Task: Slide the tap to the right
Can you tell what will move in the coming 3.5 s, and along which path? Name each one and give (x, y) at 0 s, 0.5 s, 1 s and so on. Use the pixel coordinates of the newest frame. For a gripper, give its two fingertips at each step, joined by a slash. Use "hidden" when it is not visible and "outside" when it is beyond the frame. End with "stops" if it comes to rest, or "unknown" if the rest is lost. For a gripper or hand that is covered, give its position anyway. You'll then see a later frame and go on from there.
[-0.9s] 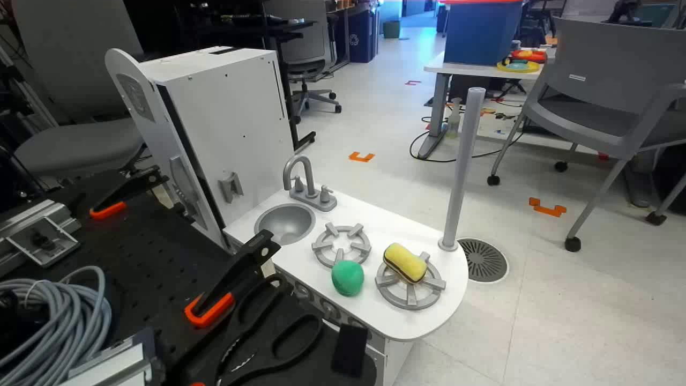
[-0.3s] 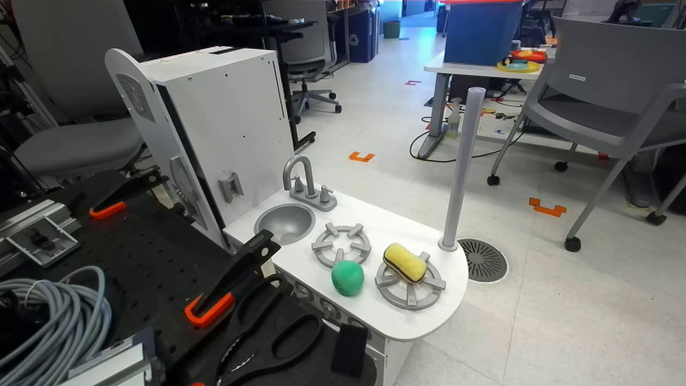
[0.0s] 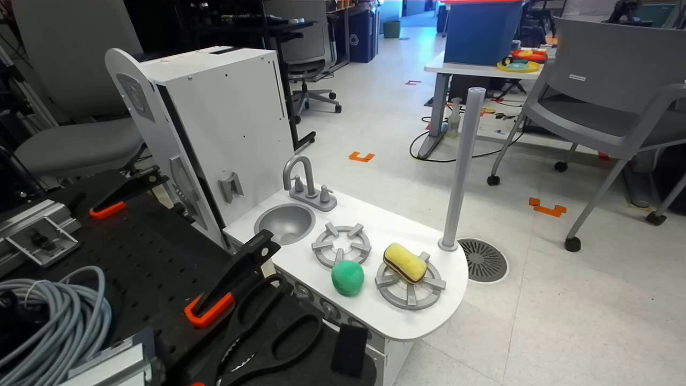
gray curved toy faucet: (299, 175) (299, 175) (299, 175) (299, 175) (299, 175) (299, 175) (308, 176) (317, 178)
gripper: outside outside/(190, 15) (277, 89)/(248, 93) (275, 133)/(251, 125) (292, 168)/(271, 159) (299, 183)/(279, 176) (323, 186)/(305, 181) (351, 192)/(334, 188)

